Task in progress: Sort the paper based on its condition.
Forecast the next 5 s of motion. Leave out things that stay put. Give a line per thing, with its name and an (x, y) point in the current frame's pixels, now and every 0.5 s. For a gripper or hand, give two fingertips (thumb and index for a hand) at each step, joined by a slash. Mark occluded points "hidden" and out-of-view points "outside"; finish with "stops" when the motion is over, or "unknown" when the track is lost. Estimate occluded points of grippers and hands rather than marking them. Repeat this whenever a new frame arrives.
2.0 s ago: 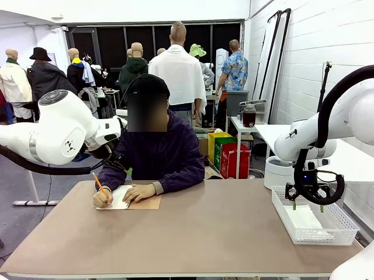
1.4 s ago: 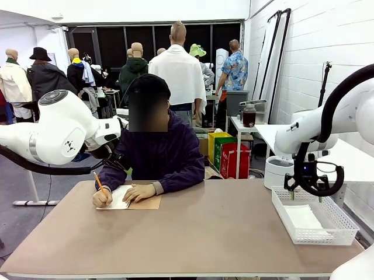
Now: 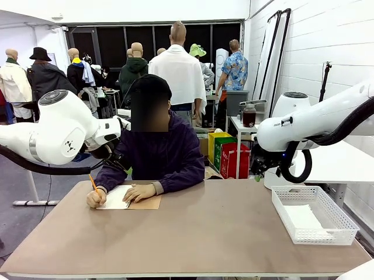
orange pencil: (95, 188) (93, 190) (93, 189) (94, 188) (99, 185) (130, 190) (160, 194) (172, 196) stops
right gripper: (257, 181)/(273, 180) (251, 176)/(268, 176) (234, 162)/(245, 160) (229, 159)/(238, 159) stops
hand on the left: (102, 199)/(100, 204) (100, 199)/(99, 204) (99, 199)/(98, 204) (99, 199)/(97, 203) (102, 196)/(98, 199) (111, 198)/(108, 204) (121, 200)/(118, 208) (125, 201)/(123, 207) (123, 200)/(124, 206) (126, 200)/(124, 207) (128, 199)/(124, 205)
hand on the right: (132, 185)/(123, 201) (132, 185)/(123, 201) (132, 185)/(123, 201) (132, 185)/(124, 200) (133, 182)/(124, 195) (148, 185)/(145, 195) (164, 189)/(166, 194) (169, 192)/(174, 194) (161, 191)/(167, 196) (139, 190)/(136, 204) (137, 190)/(135, 204)

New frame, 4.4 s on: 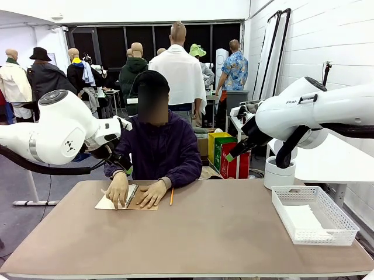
white notebook page: (116, 197) (115, 197) (116, 197) (124, 190) (124, 188) (130, 185) (135, 178) (139, 172) (136, 165) (139, 161) (144, 164)
hand on the left: (125, 201)/(124, 207) (127, 199)/(124, 205) (130, 199)/(127, 204) (141, 191)/(135, 197) (130, 189)/(126, 197) (135, 186)/(131, 194) (145, 178)/(141, 187) (149, 168)/(148, 176) (143, 154)/(144, 160) (132, 153)/(134, 159) (119, 163)/(122, 171)
hand on the right: (140, 190)/(137, 204) (136, 190)/(134, 204) (138, 190)/(135, 204) (142, 190)/(136, 204) (141, 190)/(135, 204) (142, 191)/(136, 204) (143, 191)/(136, 204) (144, 191)/(136, 204) (144, 191)/(138, 204) (147, 157)/(139, 173) (154, 170)/(153, 177)

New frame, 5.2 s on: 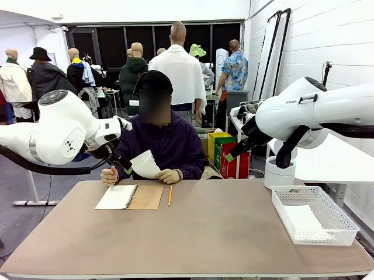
white notebook page: (146, 164) (146, 165) (145, 162) (149, 162) (158, 166) (168, 168) (173, 175) (176, 179) stops
right gripper: (228, 160)/(236, 159) (228, 160)/(236, 159) (228, 160)/(236, 159) (223, 163)/(236, 166) (219, 166)/(237, 174) (218, 165)/(236, 176) (216, 164)/(234, 177) (214, 162)/(230, 180) (212, 164)/(227, 183) (209, 166)/(225, 185) (201, 165)/(213, 185)
hand on the left: (113, 167)/(117, 176) (122, 168)/(125, 175) (143, 165)/(138, 168) (129, 166)/(127, 172) (113, 179)/(112, 186) (109, 187)/(108, 191) (112, 186)/(110, 191) (114, 186)/(111, 192) (116, 187)/(113, 192) stops
hand on the right: (157, 174)/(159, 178) (156, 175)/(159, 178) (158, 171)/(159, 175) (163, 166)/(161, 173) (167, 167)/(166, 173) (172, 165)/(172, 172) (177, 172)/(177, 179) (179, 177)/(179, 184) stops

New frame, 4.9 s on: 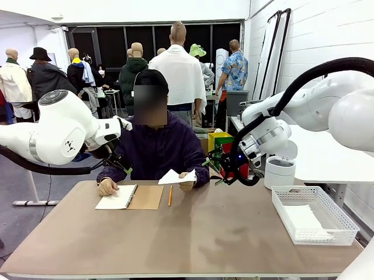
orange pencil: (170, 195) (170, 195) (170, 195) (170, 195) (170, 195) (170, 195) (170, 196) (168, 193) (156, 180) (131, 172) (108, 175)
white notebook page: (176, 178) (177, 178) (177, 177) (177, 178) (178, 180) (178, 182) (196, 177) (226, 178) (244, 181) (246, 180) (265, 178)
right gripper: (202, 165)/(215, 185) (194, 165)/(206, 186) (187, 167)/(199, 187) (185, 170)/(194, 186) (188, 176)/(191, 180) (189, 176)/(191, 178) (203, 169)/(205, 171) (231, 170)/(233, 170) (249, 173)/(250, 173) (252, 172)/(253, 172) (271, 171)/(272, 171)
hand on the left: (118, 189)/(114, 193) (118, 189)/(115, 193) (119, 189)/(115, 193) (119, 189)/(115, 193) (119, 190)/(116, 194) (119, 190)/(116, 194) (118, 189)/(115, 194) (117, 189)/(113, 193) (120, 184)/(116, 189) (124, 172)/(123, 177) (112, 176)/(114, 183)
hand on the right: (179, 176)/(179, 183) (179, 176)/(179, 183) (179, 176)/(179, 183) (180, 176)/(180, 183) (180, 176)/(180, 184) (180, 175)/(179, 185) (175, 182)/(176, 188) (164, 193)/(169, 195) (155, 175)/(153, 182) (140, 171)/(136, 178) (137, 184)/(132, 193)

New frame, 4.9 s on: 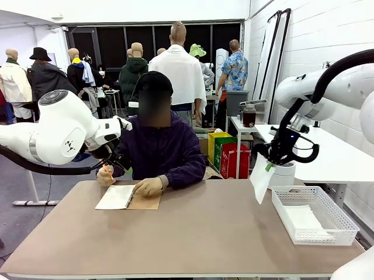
orange pencil: (108, 173) (109, 186) (110, 190) (110, 189) (110, 187) (109, 187) (107, 187) (104, 187) (100, 188) (100, 186) (95, 188)
white notebook page: (261, 177) (282, 180) (291, 189) (292, 198) (296, 205) (299, 209) (303, 211) (302, 215) stops
right gripper: (266, 170)/(268, 170) (287, 174)/(289, 174) (296, 183)/(298, 183) (296, 193)/(298, 193) (297, 202)/(298, 202) (298, 208)/(301, 208) (298, 206)/(314, 208) (296, 200)/(322, 202) stops
hand on the left: (111, 172)/(113, 179) (117, 193)/(119, 198) (120, 198)/(121, 204) (120, 198)/(120, 203) (118, 198)/(118, 202) (117, 197)/(116, 202) (114, 197)/(113, 202) (111, 197)/(110, 202) (108, 198)/(106, 202) (106, 197)/(104, 202) (102, 198)/(100, 204)
hand on the right: (138, 184)/(133, 192) (135, 187)/(127, 195) (135, 187)/(126, 199) stops

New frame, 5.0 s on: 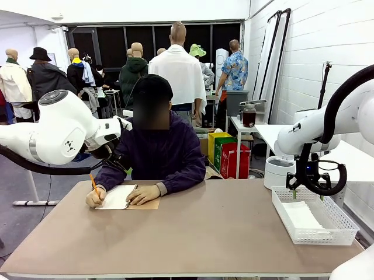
orange pencil: (95, 188) (93, 188) (92, 188) (120, 181) (141, 178) (168, 186) (173, 194) stops
right gripper: (295, 198)/(322, 200) (293, 193)/(320, 195) (273, 169)/(296, 170) (261, 166)/(280, 166) (259, 165)/(276, 165) (253, 160)/(267, 160) (245, 154)/(254, 154) (243, 153)/(251, 152) stops
hand on the left: (102, 198)/(100, 204) (100, 198)/(98, 204) (99, 198)/(96, 204) (117, 184)/(116, 189) (140, 179)/(142, 185) (136, 185)/(135, 192) (125, 199)/(121, 207) (122, 199)/(121, 205) (123, 199)/(122, 205) (125, 199)/(122, 204) (128, 198)/(124, 203)
hand on the right: (136, 188)/(126, 201) (136, 188)/(126, 201) (136, 188)/(126, 201) (136, 179)/(135, 188) (147, 176)/(147, 182) (163, 183)/(165, 187) (169, 192)/(174, 194) (169, 192)/(177, 195) (142, 192)/(141, 202) (135, 192)/(130, 204) (136, 194)/(130, 205)

